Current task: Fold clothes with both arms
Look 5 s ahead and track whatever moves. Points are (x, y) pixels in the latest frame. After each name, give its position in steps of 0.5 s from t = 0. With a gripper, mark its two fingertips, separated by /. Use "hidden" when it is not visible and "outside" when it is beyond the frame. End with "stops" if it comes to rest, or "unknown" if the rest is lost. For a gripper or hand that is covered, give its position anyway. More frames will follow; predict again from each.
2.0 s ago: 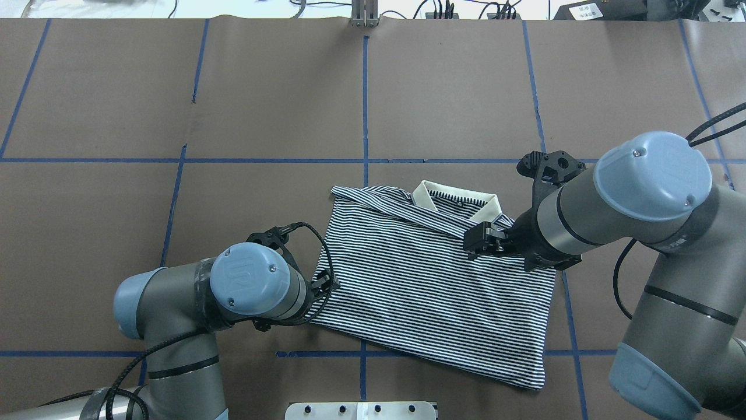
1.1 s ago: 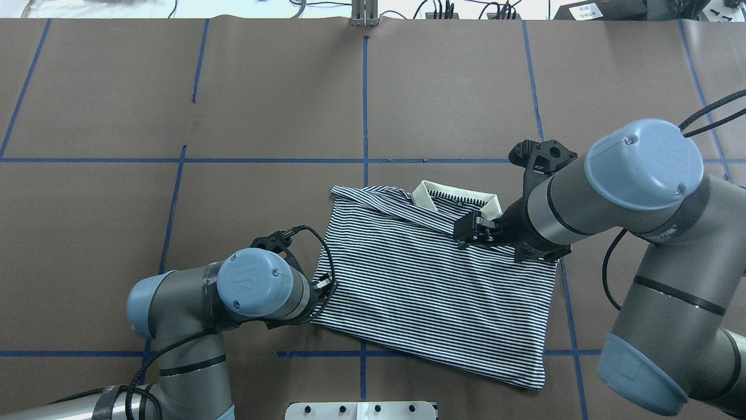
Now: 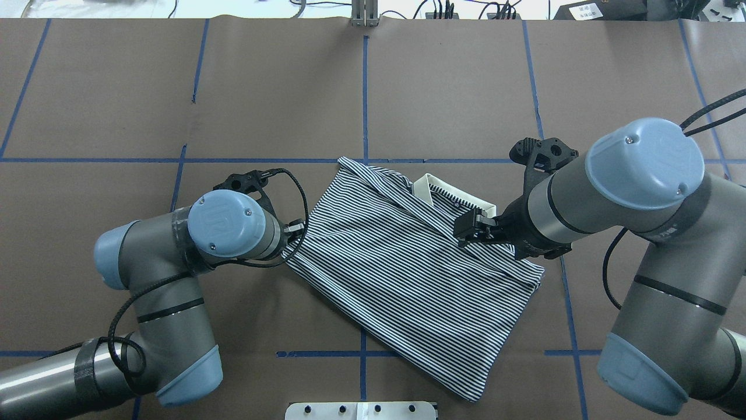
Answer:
striped shirt with cream collar: (415, 272) (384, 246) (354, 208) (346, 195) stops
robot's left gripper: (281, 244)/(282, 244) (272, 171)/(273, 170) (285, 101)/(286, 100) (290, 77)/(298, 76) (257, 70)/(296, 68) (225, 104)/(266, 102) (198, 130)/(243, 128) (192, 137)/(237, 135) stops
robot's right gripper: (462, 242)/(513, 253) (463, 233)/(514, 244) (464, 227)/(515, 238) (461, 224)/(512, 234) (454, 214)/(504, 223) (427, 213)/(475, 213) (378, 230)/(424, 224) (363, 259)/(407, 250) (369, 272)/(413, 262) (378, 278)/(421, 267) (381, 278)/(423, 265)

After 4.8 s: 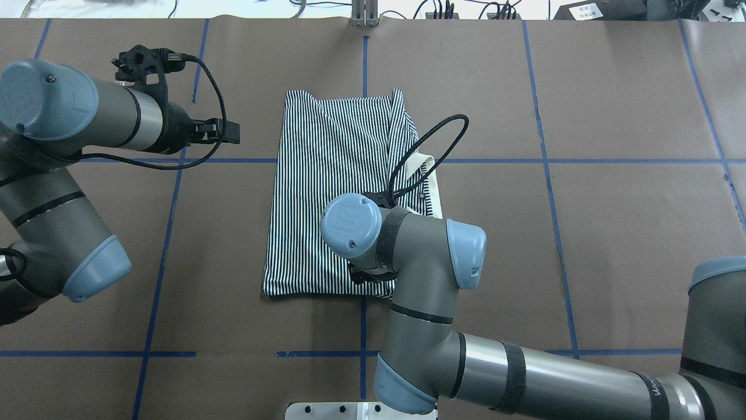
robot's right gripper: (379, 278)/(422, 266) (384, 277)/(426, 264) (393, 273)/(434, 261) (420, 265)/(461, 253) (438, 260)/(480, 248) (400, 238)/(442, 223) (395, 234)/(435, 219) (401, 239)/(441, 224) (396, 239)/(436, 225) (397, 244)/(437, 229) (399, 246)/(438, 231)

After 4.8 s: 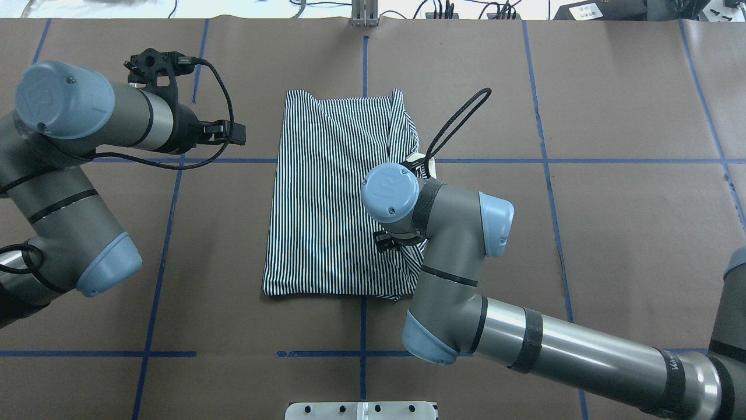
striped shirt with cream collar: (349, 196) (349, 196) (349, 196) (349, 196) (350, 196) (352, 196) (352, 196) (352, 196) (353, 196) (361, 193) (368, 190)
robot's right gripper: (398, 246)/(438, 231) (400, 245)/(439, 231) (404, 245)/(443, 230) (407, 240)/(446, 226) (420, 234)/(461, 220) (433, 225)/(475, 212) (393, 177)/(435, 165) (390, 164)/(429, 152) (411, 166)/(450, 154) (436, 147)/(475, 134) (410, 144)/(451, 132)

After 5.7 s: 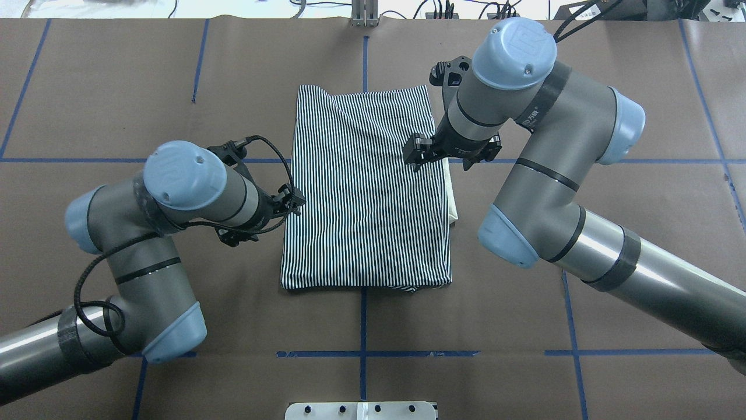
robot's left gripper: (257, 234)/(296, 211) (262, 273)/(298, 248) (265, 282)/(300, 257) (272, 283)/(305, 260) (284, 278)/(297, 269) (292, 274)/(293, 273) (289, 266)/(290, 265) stops
robot's right gripper: (416, 168)/(462, 166) (415, 170)/(461, 169) (414, 168)/(461, 168) (415, 167)/(462, 166) (417, 166)/(463, 165) (418, 166)/(465, 166) (401, 190)/(447, 206) (386, 233)/(422, 263) (395, 253)/(427, 283) (399, 256)/(431, 286) (404, 262)/(427, 283)

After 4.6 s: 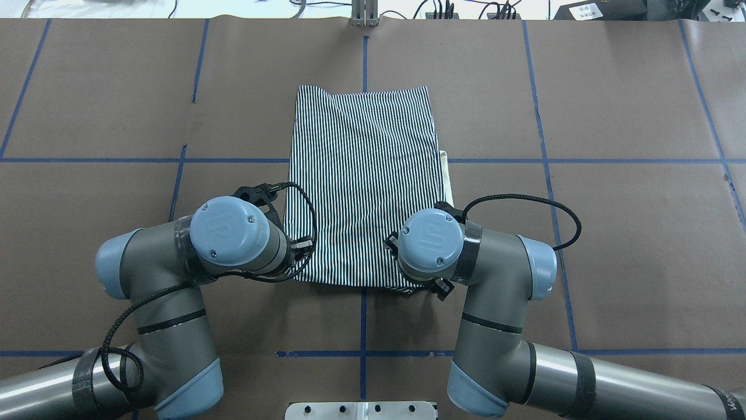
striped shirt with cream collar: (367, 190) (367, 190) (367, 190) (367, 190) (367, 190) (366, 193) (353, 218) (347, 227) (342, 228) (340, 227) (340, 208)
robot's left gripper: (289, 263)/(291, 262) (290, 262)/(291, 262) (291, 263)/(292, 262) (294, 263)/(295, 262) (294, 262)/(295, 262) (299, 262)/(300, 261) (299, 304)/(300, 304) (281, 336)/(283, 336) (264, 314)/(266, 314) (271, 303)/(273, 302) (267, 252)/(269, 252)
robot's right gripper: (399, 257)/(431, 286) (405, 264)/(425, 282) (406, 264)/(424, 282) (404, 264)/(422, 282) (410, 270)/(411, 272) (409, 269)/(410, 270) (404, 278)/(406, 279) (403, 303)/(405, 305) (403, 295)/(404, 297) (394, 276)/(395, 277) (385, 228)/(387, 229)

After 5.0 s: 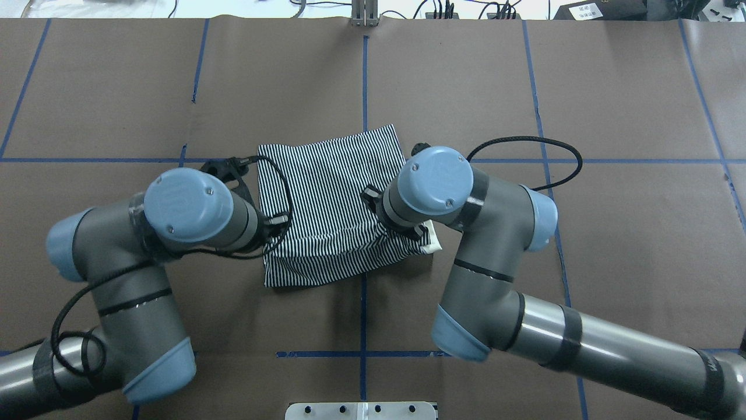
striped shirt with cream collar: (340, 207) (338, 188) stops
robot's left gripper: (267, 243)/(268, 243) (218, 135)/(237, 130) (194, 120)/(236, 110) (164, 94)/(209, 87) (40, 43)/(92, 46) outside outside outside outside outside outside
robot's right gripper: (383, 220)/(384, 222) (375, 127)/(383, 133) (372, 96)/(404, 116) (402, 64)/(442, 75) (564, 40)/(607, 37) outside outside outside outside outside outside

